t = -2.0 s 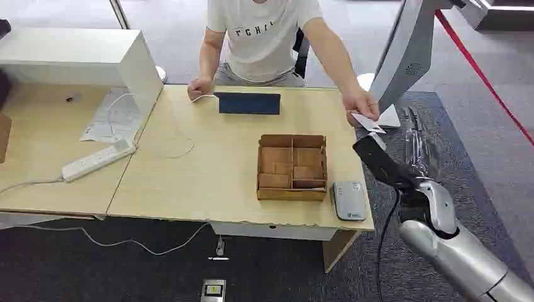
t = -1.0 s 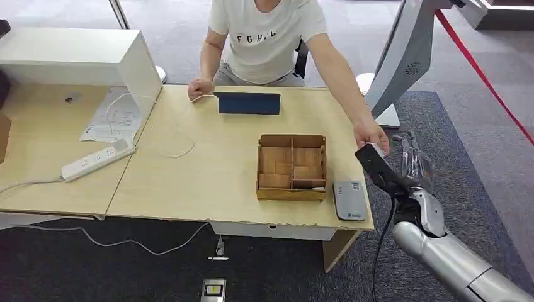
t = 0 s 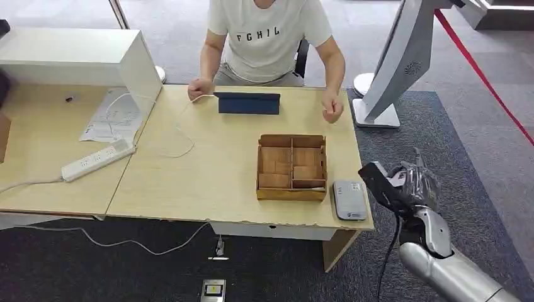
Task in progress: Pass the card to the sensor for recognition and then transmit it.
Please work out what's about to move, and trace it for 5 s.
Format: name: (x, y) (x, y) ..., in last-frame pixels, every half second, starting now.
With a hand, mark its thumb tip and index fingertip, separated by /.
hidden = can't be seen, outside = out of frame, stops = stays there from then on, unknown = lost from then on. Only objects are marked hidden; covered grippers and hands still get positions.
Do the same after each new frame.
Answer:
white ID card: (395, 179) (380, 189) (365, 189) (354, 187) (349, 187) (345, 188) (347, 182) (361, 156) (354, 149) (342, 147) (330, 145)
robot hand: (394, 178)/(397, 169) (381, 186)/(385, 175) (365, 186)/(368, 175) (354, 185)/(357, 173) (350, 186)/(354, 177) (347, 188)/(351, 180) (350, 183)/(354, 175) (362, 155)/(366, 143) (355, 148)/(359, 135) (344, 147)/(347, 132) (332, 146)/(335, 129)
human hand on the right: (325, 109)/(330, 113) (311, 104)/(316, 110) (310, 104)/(315, 110) (310, 104)/(315, 110) (310, 104)/(315, 110) (310, 104)/(315, 110) (310, 104)/(315, 110) (310, 104)/(315, 110) (312, 112)/(319, 117) (315, 121)/(323, 125) (318, 131)/(328, 133)

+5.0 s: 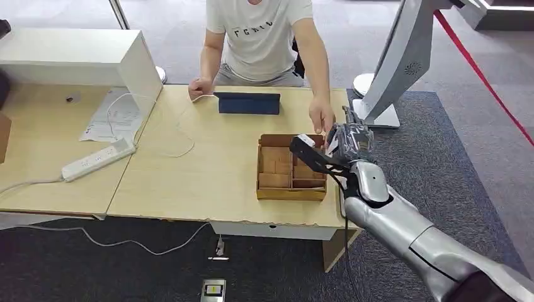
white ID card: (330, 145) (320, 125) (309, 106) hidden hidden hidden hidden hidden hidden hidden hidden
robot hand: (332, 146)/(335, 129) (340, 150)/(344, 123) (347, 154)/(353, 117) (341, 170)/(349, 127) (325, 194)/(334, 147) (309, 218)/(320, 166) (305, 219)/(315, 167) (304, 214)/(313, 164) (303, 211)/(311, 162) (303, 210)/(307, 163) (302, 210)/(304, 165)
human hand on the right: (318, 131)/(328, 133) (310, 114)/(318, 119) (301, 97)/(308, 104) (301, 93)/(307, 101) (305, 97)/(311, 105) (310, 102)/(316, 109) (312, 103)/(319, 108) (313, 103)/(321, 106) stops

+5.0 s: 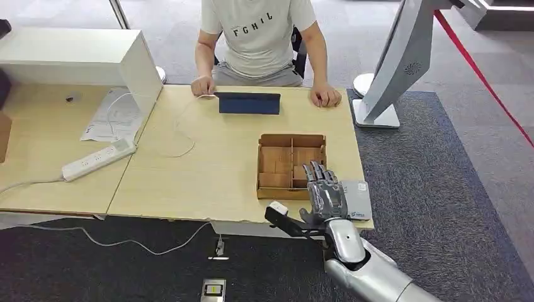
divided cardboard box: (291, 168) (291, 168) (291, 168) (291, 168) (291, 168) (293, 171) (292, 173) (292, 174) (292, 175) stops
brown key card: (310, 189) (310, 189) (310, 189) (310, 189) (310, 189) (308, 191) (306, 192) (305, 194) (306, 196) (311, 165) (311, 151)
robot hand: (302, 210)/(304, 165) (303, 209)/(305, 165) (305, 209)/(305, 165) (300, 210)/(299, 167) (307, 204)/(306, 172) (311, 197)/(310, 179) (310, 197)/(307, 182) (309, 199)/(306, 184) (310, 200)/(309, 187) (315, 168)/(313, 152) (314, 154)/(312, 136)

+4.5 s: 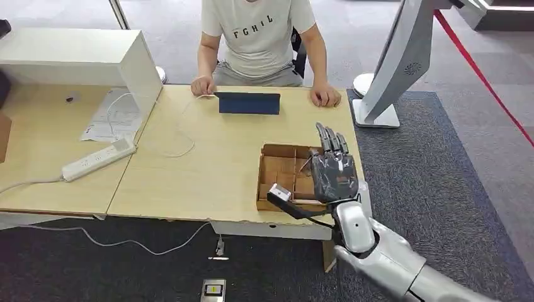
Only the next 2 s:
brown key card: (311, 165) (311, 151) (311, 138) (311, 123) (313, 108)
robot hand: (315, 168)/(313, 152) (314, 154)/(312, 136) (313, 141)/(311, 121) (311, 135)/(312, 109) (307, 139)/(316, 103)
human hand on the right: (316, 103)/(324, 105) (313, 108)/(321, 111) (310, 113)/(319, 116) (310, 112)/(319, 115) (314, 101)/(322, 104)

